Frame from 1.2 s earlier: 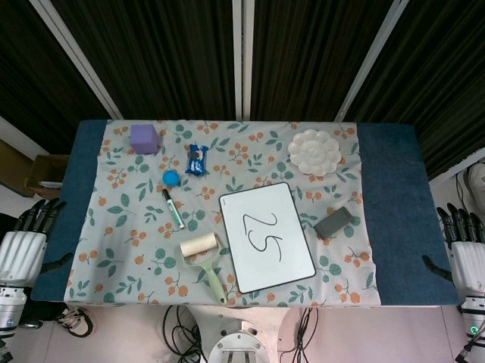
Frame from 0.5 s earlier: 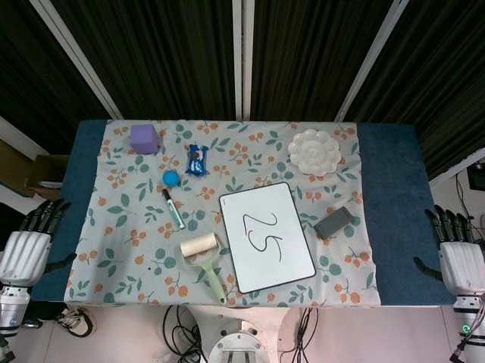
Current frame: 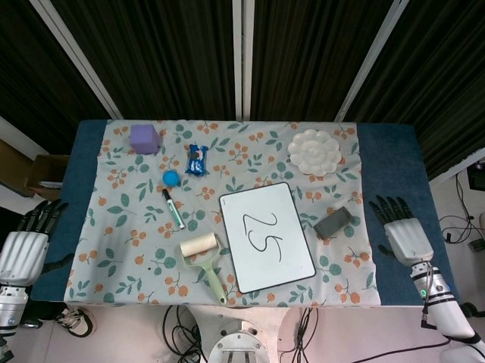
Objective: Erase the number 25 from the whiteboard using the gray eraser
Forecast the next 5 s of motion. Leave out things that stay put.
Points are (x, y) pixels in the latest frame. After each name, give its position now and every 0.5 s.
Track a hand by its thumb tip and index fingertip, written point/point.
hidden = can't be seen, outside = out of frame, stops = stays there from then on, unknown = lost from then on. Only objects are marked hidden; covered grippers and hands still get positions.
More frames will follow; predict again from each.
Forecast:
gray eraser: (333, 223) (332, 222) (329, 220) (331, 222) (331, 223) (315, 231) (288, 254) (283, 250) (275, 237) (267, 217) (259, 210)
left robot hand: (74, 255)/(68, 203) (73, 255)/(67, 204) (70, 255)/(65, 204) (71, 257)/(66, 205) (72, 257)/(66, 206) (70, 258)/(64, 207) (66, 260)/(59, 209) (64, 261)/(57, 209) stops
right robot hand: (379, 246)/(370, 202) (344, 232)/(327, 197) (329, 229)/(314, 204) (331, 231)/(320, 210) (332, 232)/(322, 212) (317, 239)/(304, 220) (291, 260)/(274, 243) (285, 256)/(270, 239) (277, 244)/(263, 225) (268, 225)/(256, 205) (261, 218)/(249, 198)

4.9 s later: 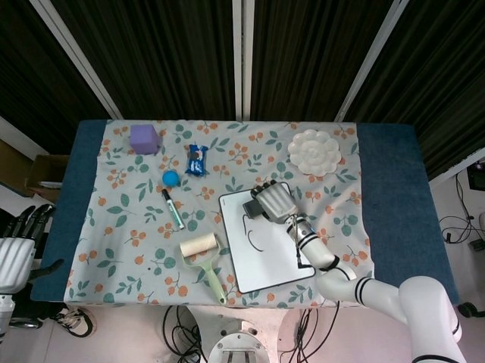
gray eraser: (261, 206) (251, 227) (262, 246) (266, 247) (254, 219) (259, 219) (291, 247) (300, 259) (306, 268) (346, 211) (344, 212)
left robot hand: (63, 260)/(55, 208) (62, 261)/(55, 209) (65, 262)/(57, 209) (64, 262)/(56, 209) (57, 262)/(50, 209) (58, 263)/(51, 209) (63, 263)/(55, 209) (67, 263)/(59, 210) (68, 262)/(61, 210) stops
right robot hand: (263, 214)/(252, 194) (254, 234)/(240, 216) (265, 253)/(250, 236) (269, 254)/(253, 237) (256, 227)/(242, 209) (260, 226)/(247, 207) (293, 255)/(278, 235) (302, 267)/(288, 247) (308, 276)/(292, 256) (346, 220)/(339, 198) (343, 221)/(337, 200)
human hand: outside outside outside outside outside outside outside outside outside (2, 223)/(12, 219) (17, 188)/(23, 180)

